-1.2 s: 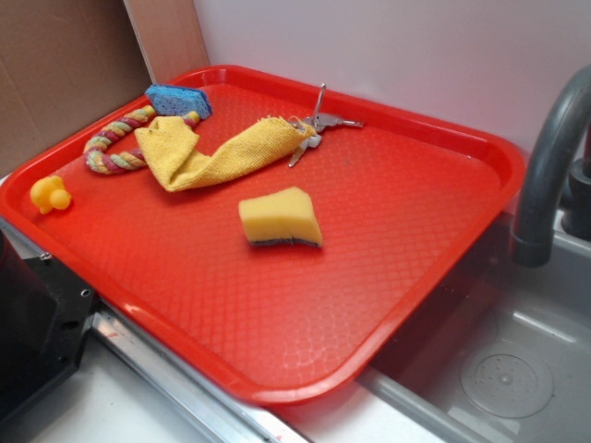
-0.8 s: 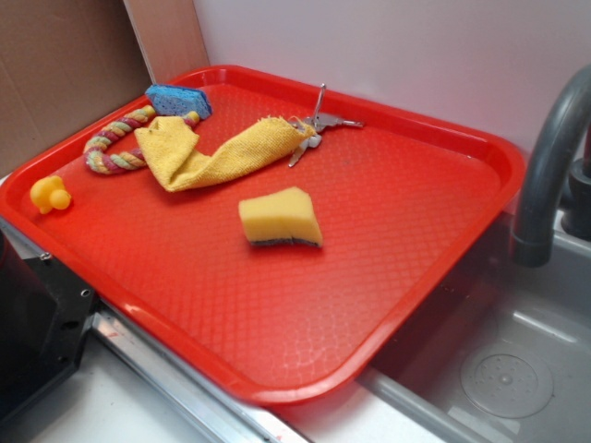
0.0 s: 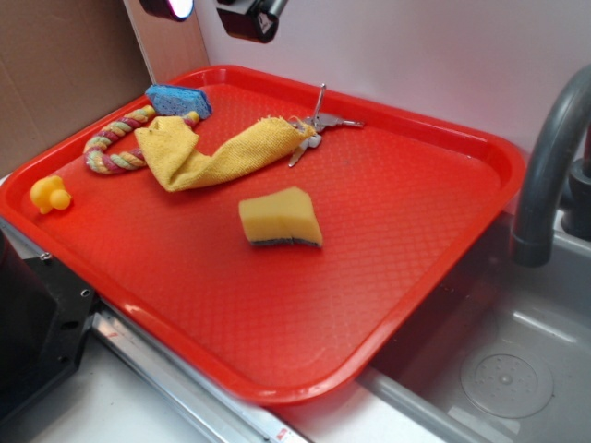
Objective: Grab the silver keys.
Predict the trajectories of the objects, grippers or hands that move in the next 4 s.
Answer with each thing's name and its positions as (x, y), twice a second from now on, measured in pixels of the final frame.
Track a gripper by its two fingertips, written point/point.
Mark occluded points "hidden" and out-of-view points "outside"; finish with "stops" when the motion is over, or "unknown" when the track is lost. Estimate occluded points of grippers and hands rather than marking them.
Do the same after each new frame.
silver keys: (318, 125) (318, 125) (318, 125) (318, 125) (318, 125) (316, 126) (287, 121) (219, 86) (183, 27)
black robot gripper: (175, 16)/(242, 35) (202, 42)/(265, 63) (239, 76)/(296, 100) (264, 94)/(318, 119) (284, 102)/(336, 126) (298, 114)/(333, 131) (269, 105)/(287, 113) (199, 67)/(212, 74) outside

